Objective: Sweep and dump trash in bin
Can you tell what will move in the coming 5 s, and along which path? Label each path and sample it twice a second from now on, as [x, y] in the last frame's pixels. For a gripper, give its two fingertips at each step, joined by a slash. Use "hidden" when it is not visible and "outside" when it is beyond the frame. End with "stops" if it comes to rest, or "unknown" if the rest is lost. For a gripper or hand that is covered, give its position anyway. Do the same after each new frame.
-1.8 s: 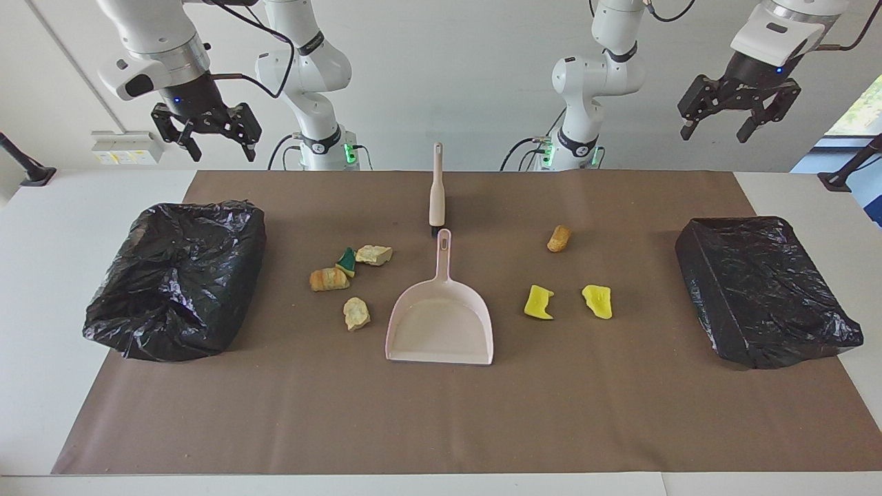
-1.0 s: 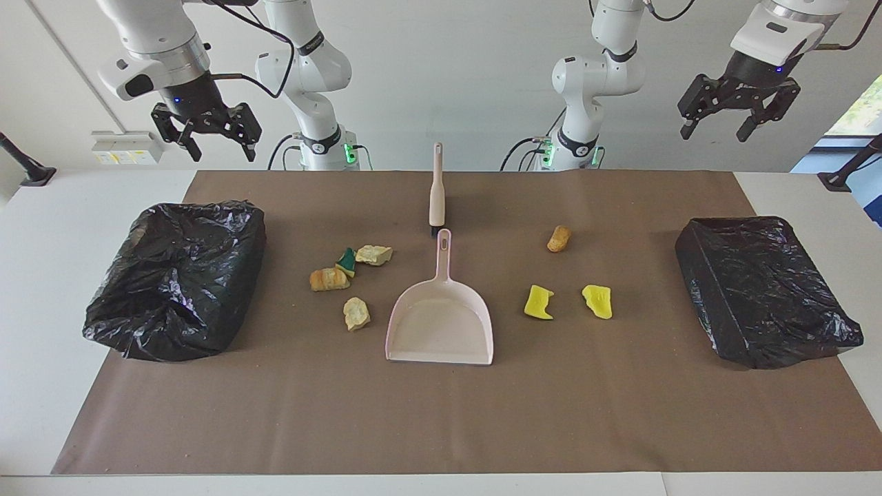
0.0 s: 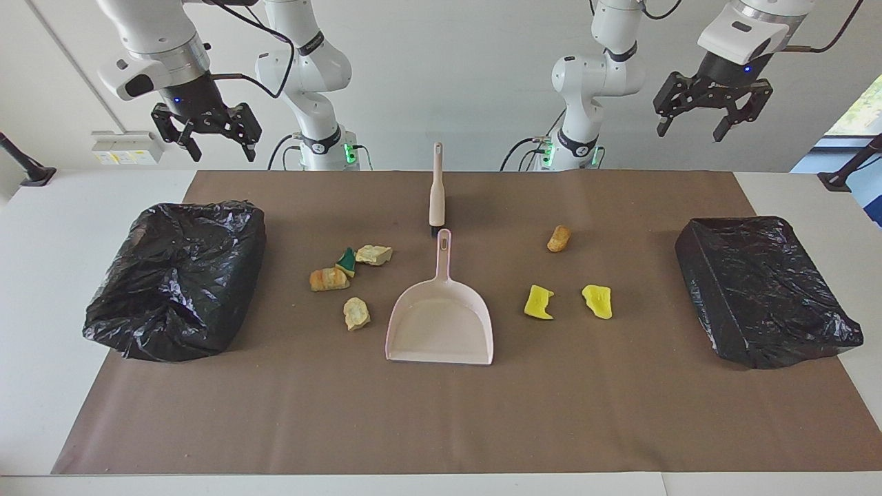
beige hand brush: [437, 193] [437, 193] [437, 193] [437, 193] [437, 193] [437, 193] [437, 193] [437, 193] hidden [513, 205] [552, 205]
robot's left gripper: [666, 134]/[719, 137] [633, 128]/[684, 133] [559, 125]/[606, 132] [481, 135]/[521, 140] [436, 149]/[471, 153] [425, 167]/[457, 171] [425, 165]/[454, 167] [435, 169]/[443, 169] [455, 168]/[463, 168] [508, 174]/[517, 172] [537, 178]/[545, 173]
robot's right gripper: [201, 158]/[251, 159] [201, 158]/[251, 159] [201, 156]/[250, 156] [228, 201]/[272, 201] [269, 252]/[310, 253] [336, 268]/[375, 273] [391, 270]/[428, 277] [421, 269]/[458, 273] [431, 253]/[462, 255] [437, 252]/[450, 253] [427, 245]/[440, 246]

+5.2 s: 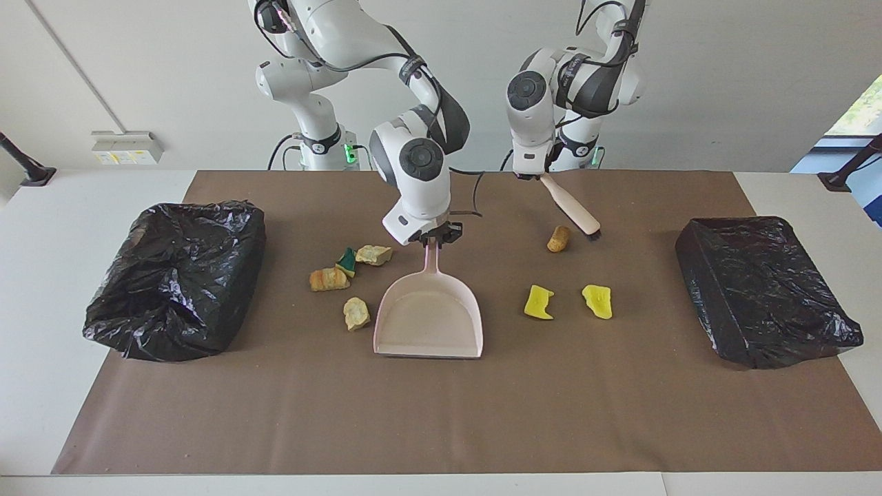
pink dustpan: [429, 309] [447, 267] [458, 267] stops
beige hand brush: [569, 205] [554, 204] [557, 221] [548, 232] [515, 232] [474, 233] [486, 246] [569, 269] [611, 286] [647, 307] [630, 305]
brown potato-like lump: [558, 238] [558, 238] [556, 247] [540, 258] [506, 268] [473, 286] [470, 292] stops
robot's left gripper: [530, 175]/[536, 168] [520, 190]/[524, 183] [525, 211]/[528, 204] [518, 215]/[524, 209] [489, 207]/[497, 203] [466, 195]/[475, 196] [494, 209]/[504, 210] [570, 222]/[581, 224] [636, 253]/[648, 256] [667, 268]/[678, 271] [628, 260]/[638, 265]
robot's right gripper: [411, 234]/[424, 231] [383, 231]/[391, 221] [396, 236]/[403, 227] [405, 236]/[412, 228] stops

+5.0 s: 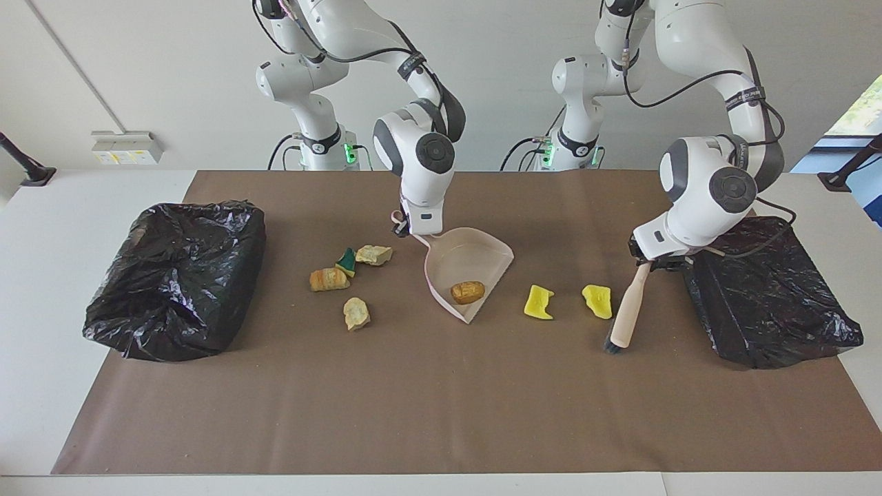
pink dustpan: [463, 269] [463, 269] [463, 269] [463, 269] [463, 269] [463, 269] [463, 269] [461, 269] [436, 269] [374, 266] [257, 254]
beige hand brush: [630, 304] [562, 282] [504, 258] [512, 262] [524, 268] [528, 269] [533, 270] [535, 272] [541, 275] [516, 256] [477, 214]
brown potato-like lump: [467, 292] [467, 292] [458, 288] [456, 288] [455, 288] [455, 288] [455, 288] [453, 288] [425, 291] [357, 289] [230, 279]
yellow sponge scrap: [537, 302] [519, 294] [472, 265] [469, 264] [469, 266] [469, 266] [469, 266] [467, 266] [443, 266] [383, 263] [269, 251]
yellow sponge scrap: [598, 300] [546, 275] [507, 257] [502, 258] [499, 259] [499, 259] [499, 259] [497, 259] [477, 260] [424, 255] [315, 239]
robot's left gripper: [627, 260]/[637, 265] [567, 240]/[576, 246] [517, 219]/[525, 225] [524, 219]/[533, 225] [531, 227]/[540, 230] [536, 230]/[545, 232] [536, 230]/[545, 232] [534, 232]/[544, 233] [534, 235]/[544, 236] [495, 214]/[505, 215] [469, 173]/[478, 173]
robot's right gripper: [406, 233]/[414, 224] [406, 233]/[414, 224] [406, 233]/[414, 224] [406, 233]/[414, 224] [406, 233]/[414, 224] [406, 233]/[414, 224] [406, 233]/[414, 224] [406, 232]/[413, 224] [380, 229]/[389, 220] [294, 228]/[306, 219] [199, 207]/[212, 197]

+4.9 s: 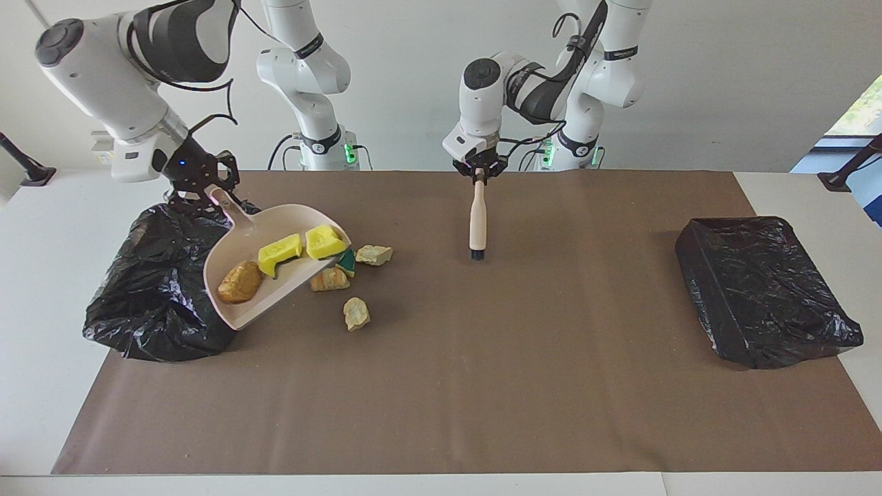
pink dustpan: [266, 256] [233, 247] [164, 225] [138, 238] [136, 244] [131, 241] [115, 200] [175, 227] [291, 276] [355, 311] [446, 348]
beige hand brush: [478, 218] [472, 204] [465, 188] [463, 185] [463, 185] [462, 186] [462, 186] [462, 186] [462, 186] [462, 186] hidden
brown potato-like lump: [240, 282] [204, 271] [133, 246] [127, 262] [138, 272] [194, 278] stops
yellow sponge scrap: [278, 254] [244, 243] [157, 219] [126, 233] [128, 240] [191, 253] [189, 255] hidden [189, 255] stops
yellow sponge scrap: [325, 242] [289, 231] [213, 207] [189, 215] [195, 222] [204, 233] [204, 234] hidden [204, 234] stops
robot's left gripper: [475, 184]/[484, 184] [457, 157]/[466, 157] [453, 157]/[462, 156] [453, 156]/[461, 156] [454, 160]/[463, 160] [455, 168]/[484, 172] [475, 188]/[512, 195] [542, 192]/[587, 200] [622, 164]/[672, 174] [642, 158]/[693, 166] [662, 158]/[713, 164]
robot's right gripper: [227, 214]/[240, 204] [142, 187]/[155, 176] [64, 191]/[77, 181] [35, 218]/[44, 206] [41, 232]/[46, 218] [25, 227]/[27, 211] outside/[4, 150] [96, 179]/[111, 170] [251, 210]/[267, 205] [375, 255]/[389, 254] [462, 279]/[476, 281]

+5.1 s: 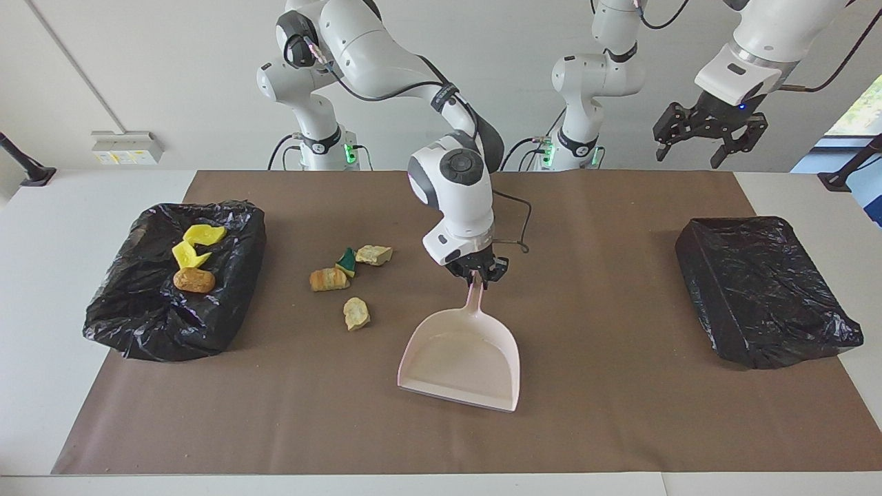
beige hand brush: hidden hidden hidden [462, 186] [462, 186] [462, 186] [462, 186] [461, 186] [457, 186] [419, 194] [370, 208]
robot's left gripper: [662, 158]/[713, 164] [661, 157]/[711, 163] [661, 156]/[711, 162] [659, 163]/[711, 169] [617, 198]/[669, 209] [520, 243]/[565, 256] [461, 269]/[502, 278] [459, 281]/[498, 289] [450, 295]/[487, 301] [461, 303]/[478, 305] [470, 307]/[483, 310]
robot's right gripper: [470, 283]/[483, 285] [468, 288]/[481, 290] [447, 266]/[483, 270] [433, 208]/[472, 210] [442, 159]/[476, 160] [445, 149]/[476, 150] [446, 155]/[475, 156] [453, 157]/[468, 157] [455, 155]/[464, 155] [428, 148]/[437, 149] [377, 171]/[386, 173]

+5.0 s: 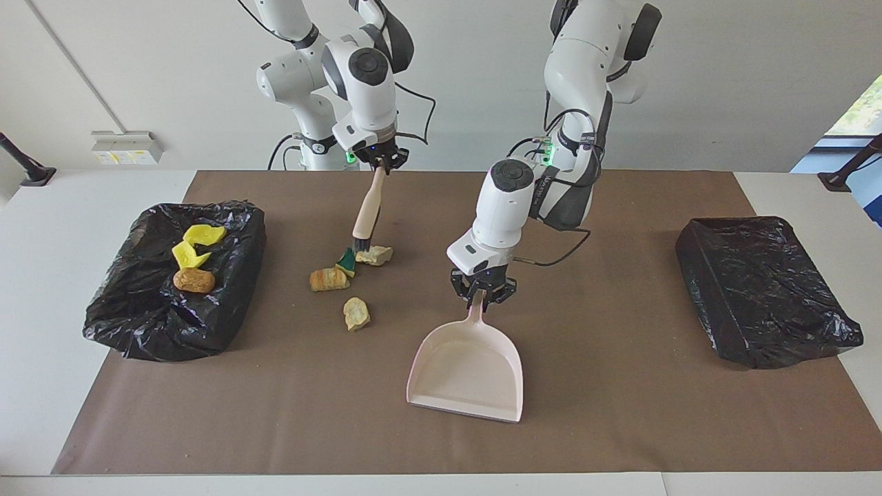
pink dustpan: [467, 365] [471, 357] [474, 318] [474, 301] [470, 283] [467, 269] [468, 268] [470, 266] [472, 268] [474, 272] [475, 274]
beige hand brush: [369, 208] [317, 235] [332, 256] [311, 249] [301, 238] [337, 234] [362, 234] [410, 231] [427, 235] [362, 258] [335, 267]
striped golden bread roll: [329, 280] [329, 280] [357, 273] [361, 273] [361, 273] [361, 273] [381, 272] [429, 274] [472, 280] [477, 285] [480, 287]
green and yellow sponge piece: [346, 262] [346, 262] [352, 253] [353, 252] [353, 252] [354, 252] [378, 252] [425, 251] [466, 253] [464, 261] [463, 265]
pale bread chunk: [373, 255] [373, 255] [377, 252] [378, 252] [378, 252] [378, 252] [399, 252] [445, 251] [483, 251] stops
robot's left gripper: [470, 307]/[483, 310] [482, 284]/[495, 288] [502, 266]/[513, 273] [518, 268]/[524, 278] [518, 264]/[520, 275] [515, 255]/[517, 266] [516, 253]/[518, 263] [519, 251]/[521, 262] [522, 252]/[526, 263] stops
robot's right gripper: [376, 172]/[385, 174] [307, 202]/[317, 203] [326, 217]/[336, 217] [309, 203]/[319, 203] [308, 194]/[318, 195] [348, 193]/[357, 194] [395, 196]/[405, 197] [448, 188]/[456, 187] [403, 186]/[413, 185] [335, 219]/[345, 217] [286, 259]/[297, 256]

